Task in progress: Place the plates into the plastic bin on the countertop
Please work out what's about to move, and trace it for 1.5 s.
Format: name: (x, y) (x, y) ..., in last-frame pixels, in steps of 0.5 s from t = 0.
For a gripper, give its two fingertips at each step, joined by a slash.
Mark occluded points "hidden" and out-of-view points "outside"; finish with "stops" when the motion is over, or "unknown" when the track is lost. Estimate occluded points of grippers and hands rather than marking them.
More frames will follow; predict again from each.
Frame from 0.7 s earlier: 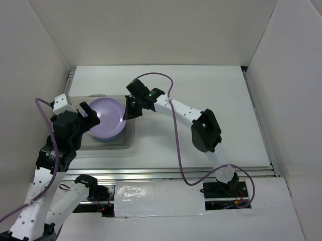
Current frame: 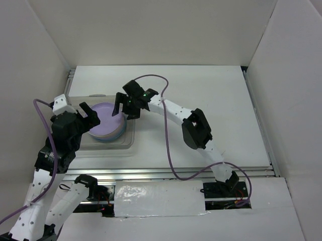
robot's left gripper: (77, 120)/(95, 112) (75, 120)/(93, 112) (58, 134)/(78, 125) (55, 145)/(76, 136)
robot's right gripper: (113, 116)/(127, 119) (135, 102)/(153, 104) (202, 126)/(220, 129) (221, 129)/(237, 133)

